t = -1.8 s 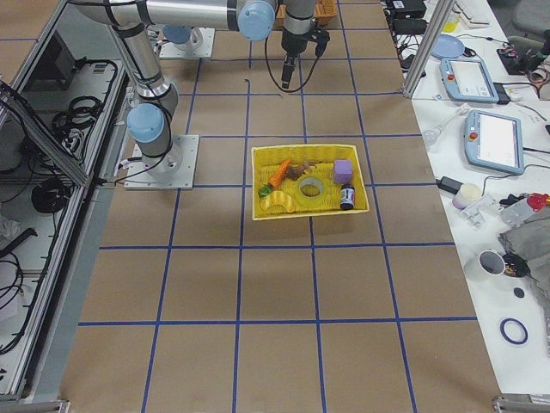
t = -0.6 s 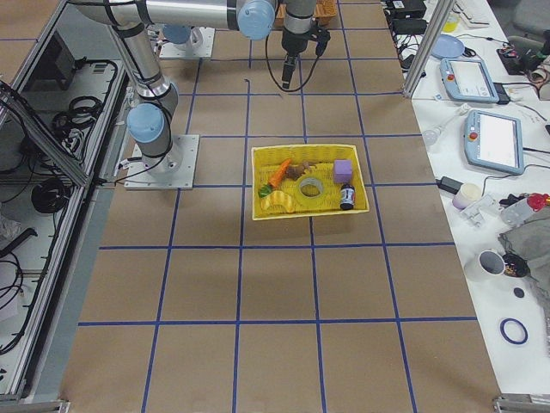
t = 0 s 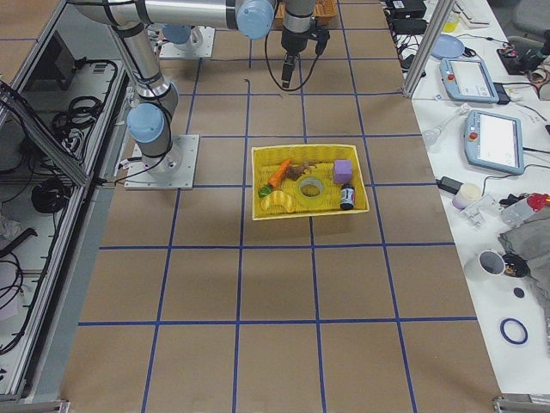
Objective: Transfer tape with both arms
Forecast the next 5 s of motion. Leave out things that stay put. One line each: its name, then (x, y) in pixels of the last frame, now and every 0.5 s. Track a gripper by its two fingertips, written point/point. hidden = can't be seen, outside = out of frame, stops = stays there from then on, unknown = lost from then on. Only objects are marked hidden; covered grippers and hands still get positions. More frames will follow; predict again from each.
yellow tape roll: (310, 189) (310, 189) (310, 189) (310, 189) (310, 189) (310, 189) (310, 189) (310, 189) (310, 189) (310, 185) (311, 168)
robot's right gripper: (291, 71)/(286, 88) (291, 72)/(286, 88) (291, 72)/(286, 89) (299, 92)/(293, 110) (302, 121)/(305, 142) (294, 162)/(304, 182) (291, 173)/(303, 191) (293, 169)/(306, 186) (293, 174)/(304, 188) (296, 178)/(303, 187) (299, 175)/(302, 179)

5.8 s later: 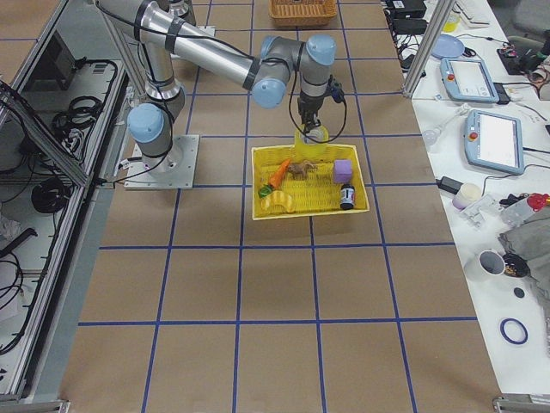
yellow tape roll: (311, 142) (298, 114) (284, 86) (277, 82) stops
robot's left gripper: outside/(298, 3) outside/(298, 3) outside/(298, 3) outside/(298, 4) outside/(298, 4) outside/(299, 4) outside/(298, 5) outside/(296, 9) (285, 27)/(287, 36) (273, 50)/(274, 60) (273, 58)/(274, 68)
robot's right gripper: (304, 130)/(306, 134) (297, 94)/(298, 98) (282, 76)/(283, 80) (274, 70)/(274, 73) (274, 70)/(275, 74) (275, 63)/(276, 71) (286, 53)/(287, 69) (302, 73)/(301, 89) (304, 86)/(302, 103) (299, 83)/(297, 99) (297, 82)/(295, 99)

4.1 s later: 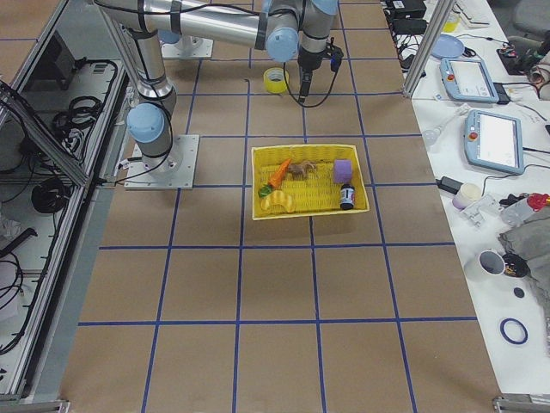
yellow tape roll: (276, 81) (276, 81) (277, 79) (280, 74) (282, 69) (284, 65) hidden hidden hidden hidden hidden
robot's left gripper: (283, 33)/(285, 42) (272, 52)/(273, 61) (274, 59)/(275, 69) (281, 66)/(281, 76) (280, 73)/(280, 76) (288, 55)/(288, 57) (300, 12)/(300, 15) outside outside (293, 10)/(293, 12) (293, 8)/(293, 10)

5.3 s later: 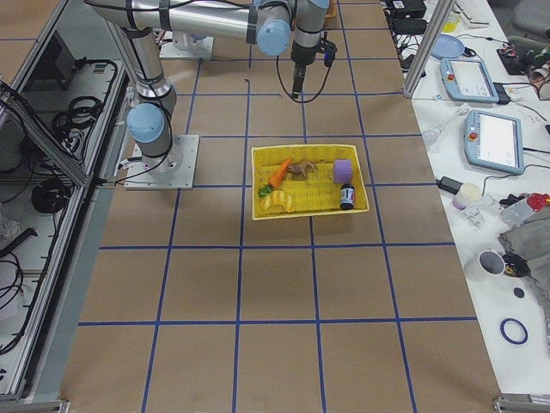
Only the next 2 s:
robot's left gripper: outside/(299, 3) outside outside outside outside

